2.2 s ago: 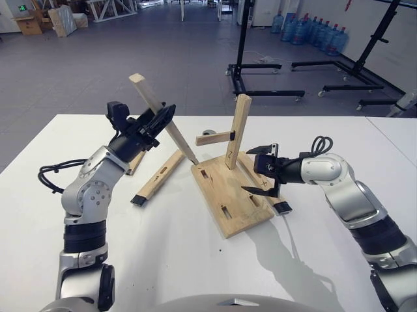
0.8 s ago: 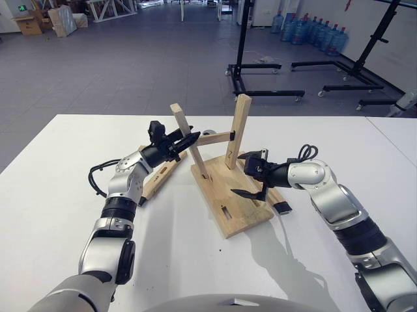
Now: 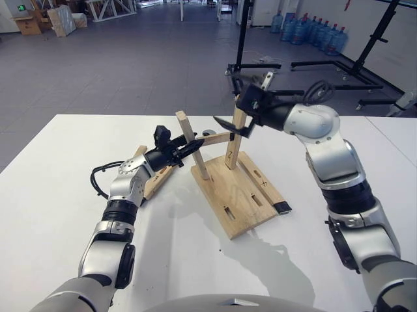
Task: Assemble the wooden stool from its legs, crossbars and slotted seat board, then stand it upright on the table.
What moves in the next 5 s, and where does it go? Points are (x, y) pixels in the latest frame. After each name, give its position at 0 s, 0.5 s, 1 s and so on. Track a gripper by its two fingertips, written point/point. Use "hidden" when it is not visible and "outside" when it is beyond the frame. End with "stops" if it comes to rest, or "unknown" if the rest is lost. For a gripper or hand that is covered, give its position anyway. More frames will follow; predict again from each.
plain wooden leg: (194, 146) (195, 146) (198, 147) stops
short wooden crossbar: (215, 139) (216, 138) (221, 144) stops
short wooden crossbar: (136, 161) (136, 161) (138, 160) (138, 160) (138, 161) (137, 161) (136, 161) (136, 161) (137, 161) (132, 148) (154, 96)
left gripper: (197, 133)/(205, 140) (198, 133)/(206, 140) (202, 135)/(210, 141) (204, 135)/(212, 141) (206, 136)/(213, 143) (196, 142)/(208, 152) (158, 150)/(175, 154) (122, 161)/(142, 158) (126, 165)/(140, 166) (125, 153)/(135, 154) (144, 103)/(157, 106)
right gripper: (213, 117)/(232, 76) (208, 107)/(222, 68) (209, 125)/(226, 93) (207, 120)/(223, 85) (211, 126)/(224, 92) (214, 131)/(228, 99) (239, 93)/(269, 74) (268, 53)/(314, 49) (268, 57)/(313, 53) (268, 60)/(311, 55) (235, 57)/(261, 65)

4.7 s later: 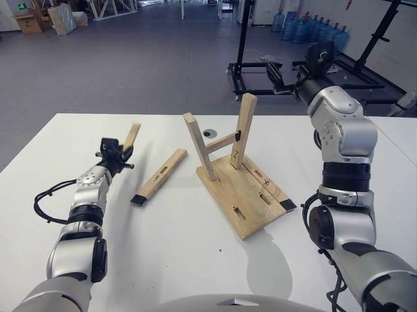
short wooden crossbar: (129, 140) (171, 67) (194, 67) (200, 70) (204, 73) (208, 77) (244, 93) (288, 131) (273, 154) (270, 155) (270, 159)
left gripper: (122, 146)/(132, 146) (159, 75)/(174, 80) (180, 76)/(194, 81) (186, 81)/(199, 87) (183, 80)/(198, 89) (178, 78)/(197, 90) (137, 82)/(158, 86) (89, 96)/(112, 87) (106, 105)/(128, 99) (108, 105)/(131, 100) (110, 106)/(134, 101)
right gripper: (269, 62)/(311, 56) (212, 53)/(228, 71) (193, 31)/(207, 68) (190, 32)/(199, 56) (195, 39)/(203, 57) (202, 46)/(210, 60) (241, 68)/(248, 75) (283, 112)/(291, 112) (267, 136)/(276, 136) (263, 138)/(271, 137) (262, 143)/(268, 141)

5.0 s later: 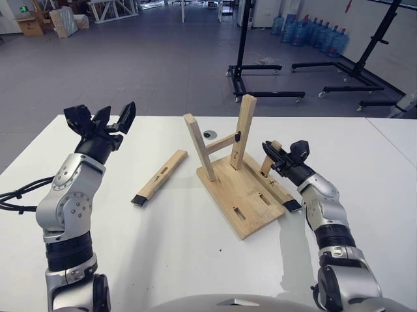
short wooden crossbar: (270, 159) (268, 160) (270, 159) (270, 158) (272, 159) (272, 157) (272, 159) (272, 159) (271, 159) (270, 159) (314, 128)
wooden leg marked 4: (270, 182) (269, 182) (272, 181) (272, 181) (273, 181) (272, 180) (272, 181) (272, 181) (271, 181) (270, 181) (297, 148)
left gripper: (110, 106)/(134, 101) (115, 107)/(138, 103) (117, 109)/(141, 106) (114, 107)/(138, 104) (113, 107)/(137, 104) (113, 108)/(137, 105) (109, 130)/(133, 126) (127, 151)/(156, 149) (128, 153)/(159, 150) (131, 151)/(161, 148) (135, 140)/(161, 138)
right gripper: (262, 143)/(268, 141) (260, 144)/(265, 142) (261, 143)/(272, 138) (284, 70)/(296, 73) (283, 63)/(295, 69) (270, 103)/(281, 107) (319, 104)/(328, 100) (278, 169)/(296, 157) (272, 190)/(289, 174) (270, 194)/(281, 182) (299, 165)/(312, 159)

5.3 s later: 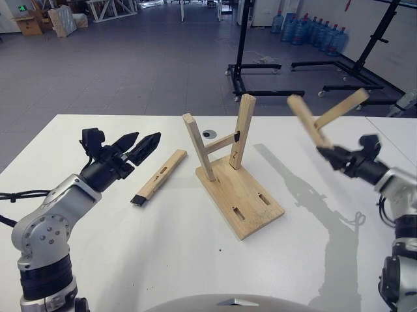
slotted wooden seat board: (238, 196) (238, 196) (238, 196) (238, 196) (238, 196) (238, 196) (238, 196) (232, 196) (221, 197) stops
plain wooden leg: (199, 147) (199, 147) (199, 147) (199, 147) (199, 147) (199, 147) (199, 147) (197, 144) (192, 139) stops
short wooden crossbar: (341, 109) (281, 64) (250, 85) (245, 91) (239, 94) (226, 100) (214, 107) (208, 119) (208, 134) (230, 160) (235, 177)
wooden leg marked 4: (313, 127) (228, 84) (203, 107) (198, 112) (194, 114) (184, 118) (175, 122) (172, 131) (174, 142) (194, 161) (201, 175)
left gripper: (138, 133)/(160, 133) (183, 100)/(189, 93) (198, 92)/(198, 75) (208, 93)/(206, 79) (205, 95)/(204, 86) (194, 98)/(196, 93) (182, 102)/(189, 101) (180, 111)/(188, 114) (183, 124)/(191, 131) (207, 145)/(214, 157) (215, 160)/(220, 174)
right gripper: (317, 148)/(331, 146) (251, 129)/(262, 123) (226, 146)/(237, 139) (222, 151)/(232, 144) (229, 157)/(240, 148) (251, 173)/(262, 157) (272, 188)/(284, 166) (273, 198)/(285, 174) (260, 206)/(271, 181) (261, 195)/(273, 171) (256, 196)/(268, 172)

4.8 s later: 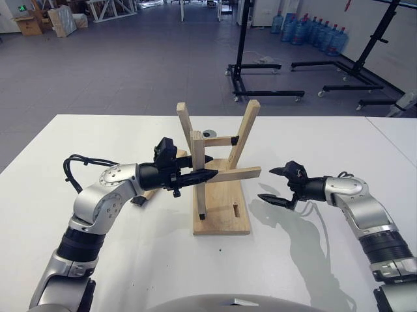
slotted wooden seat board: (219, 197) (219, 197) (224, 198) (229, 199) (234, 197) (231, 196) (227, 196) stops
plain wooden leg: (191, 138) (191, 138) (194, 140) (197, 141) (204, 140) (199, 139) stops
wooden leg marked 2: (243, 136) (243, 136) (245, 137) (248, 137) (255, 136) (251, 135) stops
short wooden crossbar: (217, 142) (217, 142) (220, 143) (222, 144) (229, 142) (225, 141) stops
short wooden crossbar: (233, 175) (237, 180) (241, 188) (245, 195) (248, 195) (246, 194) (240, 194) stops
wooden leg marked 4: (199, 174) (204, 177) (207, 186) (210, 195) (212, 194) (208, 193) (202, 193) stops
wooden leg marked 3: (159, 177) (159, 177) (161, 178) (162, 178) (162, 178) (159, 177) (159, 177) (159, 177) (156, 176) (152, 174) (151, 140)
left gripper: (213, 159)/(218, 172) (219, 162)/(223, 179) (222, 174)/(226, 191) (225, 185)/(230, 204) (228, 183)/(232, 203) (193, 192)/(198, 222) (156, 170)/(176, 188) (146, 175)/(167, 186) (142, 180)/(161, 188) (138, 180)/(154, 186) (134, 155)/(150, 158)
right gripper: (257, 195)/(269, 171) (253, 198)/(266, 174) (251, 202)/(263, 178) (250, 206)/(261, 183) (248, 206)/(259, 183) (246, 204)/(258, 182) (250, 191)/(265, 171) (257, 182)/(274, 164) (259, 180)/(278, 163) (259, 181)/(278, 165) (271, 155)/(284, 145)

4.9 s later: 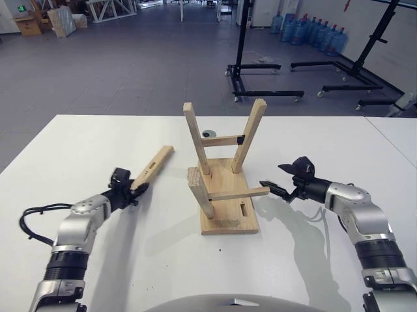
slotted wooden seat board: (226, 196) (226, 196) (227, 196) (227, 196) (227, 196) (227, 196) (226, 196) (224, 196) (218, 194) (211, 192) (211, 187)
plain wooden leg: (197, 138) (197, 138) (197, 138) (197, 138) (197, 138) (197, 138) (197, 138) (196, 137) (195, 135) (194, 131) (195, 128)
short wooden crossbar: (239, 194) (239, 194) (240, 194) (240, 194) (240, 194) (240, 194) (239, 194) (236, 193) (225, 190) (215, 187) (213, 181)
wooden leg marked 4: (201, 192) (201, 192) (201, 192) (201, 192) (201, 192) (201, 192) (201, 192) (197, 190) (187, 185) (178, 178) (176, 172)
wooden leg marked 3: (149, 173) (174, 45) (242, 61) (253, 84) (254, 86) (273, 94) (290, 140) (290, 184) (274, 188) (264, 187) (256, 181)
left gripper: (134, 180)/(149, 184) (145, 85)/(166, 86) (198, 105)/(215, 109) (208, 122)/(224, 128) (208, 123)/(223, 130) (176, 93)/(189, 96) (147, 97)/(156, 97) (137, 119)/(147, 118) (145, 123)/(159, 124) (149, 126)/(162, 128) (148, 128)/(161, 130)
right gripper: (259, 181)/(278, 166) (297, 72)/(290, 80) (260, 47)/(237, 68) (262, 28)/(236, 52) (253, 41)/(239, 55) (266, 62)/(269, 68) (278, 121)/(282, 117) (273, 177)/(272, 162) (253, 186)/(254, 168) (244, 185)/(246, 168) (234, 180)/(237, 163)

